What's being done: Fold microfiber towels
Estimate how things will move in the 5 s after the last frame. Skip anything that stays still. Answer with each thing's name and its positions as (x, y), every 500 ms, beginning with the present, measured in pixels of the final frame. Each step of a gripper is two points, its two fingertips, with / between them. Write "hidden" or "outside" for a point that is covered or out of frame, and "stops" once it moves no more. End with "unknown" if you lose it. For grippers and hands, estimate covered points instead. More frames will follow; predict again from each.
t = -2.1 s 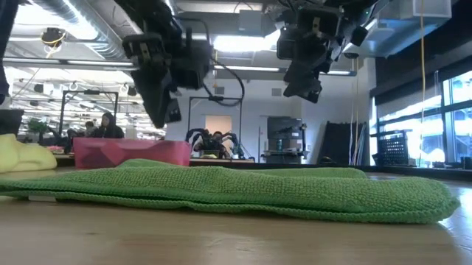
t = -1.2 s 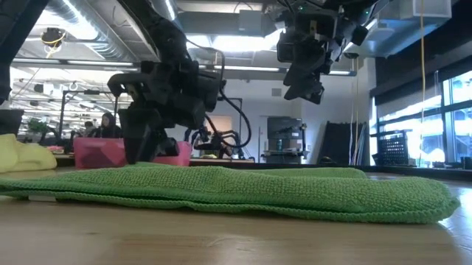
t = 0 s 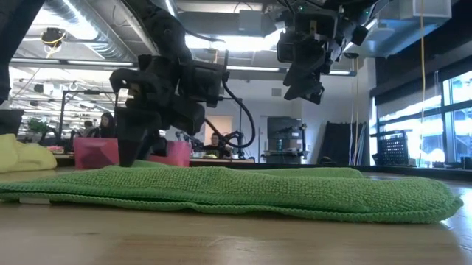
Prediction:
green microfiber towel: (235, 192) (187, 185) (163, 175) (181, 167) (186, 165) (200, 164) (219, 163) (232, 160) (234, 159) (238, 158) (251, 156)
robot's left gripper: (128, 175)/(124, 168) (120, 173)/(120, 173) (122, 152)/(122, 152) (159, 135)/(159, 135) (171, 137)/(171, 137) (189, 128)/(189, 128) (209, 139)/(210, 139) (226, 118)/(226, 118) (234, 116)/(234, 116) (232, 114)/(232, 114) (258, 106)/(258, 106)
robot's right gripper: (284, 86)/(285, 99) (289, 88)/(290, 101) (294, 91)/(296, 105) (298, 97)/(301, 109) (306, 107)/(308, 118) (334, 148)/(337, 157) (320, 124)/(320, 138) (260, 86)/(259, 93) (245, 97)/(248, 108) (253, 84)/(255, 94) (301, 112)/(303, 121)

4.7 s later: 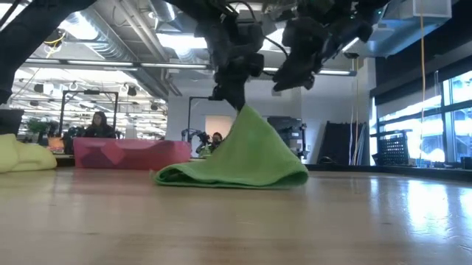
green microfiber towel: (242, 157) (257, 155) (260, 155) (262, 156) (265, 156) (264, 164) (262, 173) (264, 169) (266, 166) (268, 162) (270, 160)
robot's left gripper: (242, 112)/(242, 112) (265, 106)/(265, 106) (271, 108)/(272, 108) (271, 108)/(272, 108) (272, 107)/(273, 106) (272, 108)/(273, 105) (259, 110)/(259, 108) (246, 110)/(246, 109) (259, 102)/(258, 100) (256, 119)/(253, 116) (249, 129)/(244, 129)
robot's right gripper: (272, 82)/(273, 91) (301, 105)/(305, 118) (280, 96)/(288, 111) (258, 105)/(267, 119) (267, 129)/(274, 135) (281, 143)/(285, 146) (293, 161)/(297, 163) (295, 166)/(298, 168) (289, 147)/(289, 147) (291, 143)/(291, 143) (290, 134)/(290, 134)

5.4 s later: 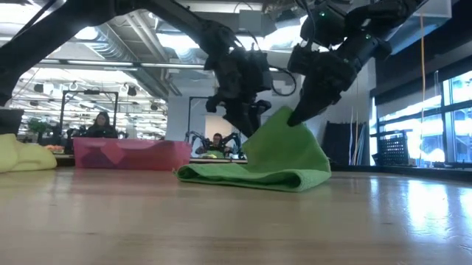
robot's left gripper: (260, 138)/(254, 138) (252, 144)/(245, 144) (250, 142)/(243, 142) (252, 140)/(246, 139) (257, 150)/(251, 150) (265, 148)/(259, 149) (258, 152)/(257, 152) (240, 143)/(240, 143) (246, 127)/(246, 127) (248, 118)/(248, 118) (260, 117)/(261, 113)
robot's right gripper: (288, 125)/(287, 126) (290, 126)/(289, 127) (290, 126)/(289, 127) (290, 126)/(290, 127) (290, 126)/(290, 127) (290, 126)/(290, 127) (290, 126)/(290, 127) (291, 126)/(290, 126) (295, 106)/(295, 107) (302, 107)/(302, 107) (302, 105)/(302, 106)

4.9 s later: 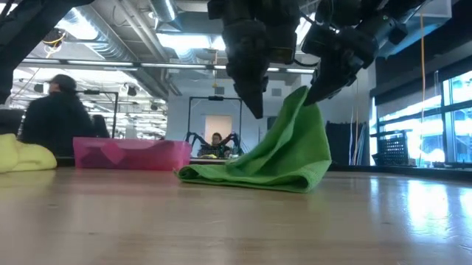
green microfiber towel: (276, 152) (277, 152) (284, 151) (292, 149) (296, 148) (300, 157) (304, 171) (302, 174) stops
robot's left gripper: (258, 116)/(258, 114) (283, 110)/(291, 104) (295, 84)/(304, 78) (290, 83)/(300, 78) (301, 77)/(312, 73) (305, 77)/(315, 73) (273, 92)/(281, 91) (234, 67)/(236, 66) (249, 53)/(261, 45) (257, 26)/(272, 13) (260, 23)/(275, 10)
robot's right gripper: (302, 106)/(302, 106) (303, 106)/(303, 106) (305, 108)/(304, 108) (306, 87)/(306, 87) (312, 96)/(312, 97) (320, 111)/(320, 112) (366, 164)/(371, 165) (324, 60)/(321, 75) (404, 115)/(358, 118) (377, 184)/(332, 166) (371, 193)/(336, 181)

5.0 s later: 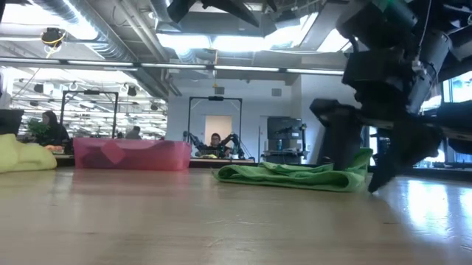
green microfiber towel: (302, 174) (302, 176) (324, 164) (326, 128) (303, 110) (309, 94) (305, 92) (302, 95) (300, 102) stops
robot's left gripper: (260, 23)/(275, 10) (256, 30)/(271, 18) (258, 31)/(274, 17) (269, 5)/outside (225, 34)/(234, 24) (210, 23)/(215, 19) (247, 55)/(252, 46) (242, 16)/outside (237, 12)/outside (245, 26)/(251, 8) (251, 27)/(260, 12)
robot's right gripper: (371, 193)/(336, 181) (363, 205)/(344, 198) (362, 145)/(361, 146) (339, 52)/(339, 52) (316, 19)/(316, 20) outside outside outside (289, 4)/(289, 5) stops

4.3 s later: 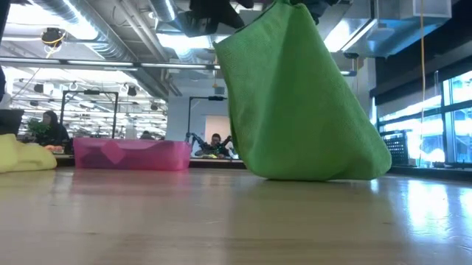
green microfiber towel: (296, 103) (297, 103) (298, 103) (299, 103) (299, 103) (299, 104) (294, 106) (284, 105) (256, 98) (256, 107) (265, 125)
robot's left gripper: (241, 25)/(248, 7) (252, 22)/(260, 4) (250, 21)/(260, 4) (252, 34)/(262, 19) (250, 38)/(258, 24) (245, 54)/(253, 42) (232, 63)/(236, 58) (210, 78)/(210, 78) (198, 61)/(198, 61) (196, 49)/(196, 49) (207, 76)/(207, 76)
robot's right gripper: (290, 4)/(289, 5) (288, 7)/(287, 8) (288, 6)/(288, 7) (286, 4)/(285, 5) (285, 5)/(285, 5) (283, 6)/(283, 7) (282, 6)/(282, 6) (275, 11)/(274, 11) (254, 18)/(254, 18) (291, 23)/(291, 24) (324, 71)/(324, 72)

